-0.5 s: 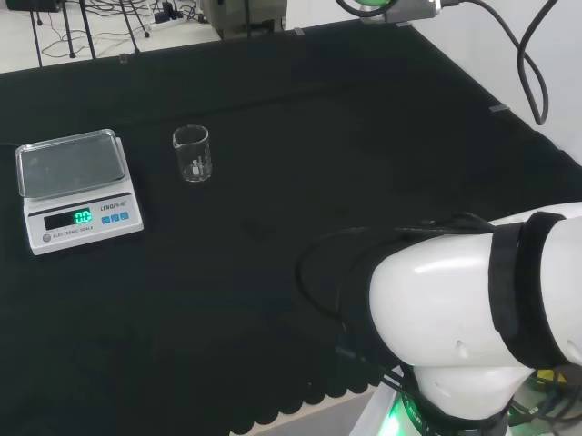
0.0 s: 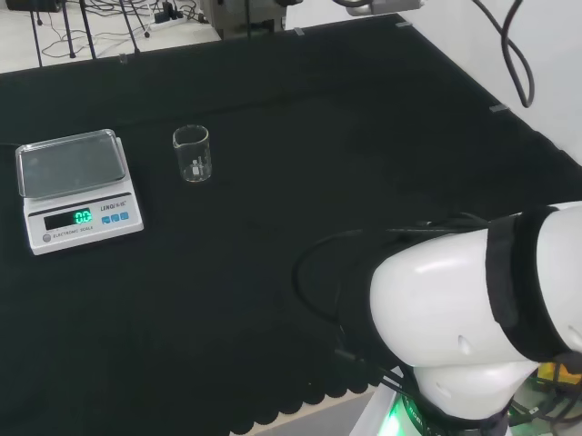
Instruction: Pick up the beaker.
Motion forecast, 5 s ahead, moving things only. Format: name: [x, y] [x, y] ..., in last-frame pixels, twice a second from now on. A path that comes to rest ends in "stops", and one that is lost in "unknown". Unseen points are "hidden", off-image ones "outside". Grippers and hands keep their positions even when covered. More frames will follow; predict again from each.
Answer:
robot's hand: outside outside outside [230, 39] [207, 65] [199, 83] [200, 90] [195, 106] [190, 115] [188, 126] [182, 137]

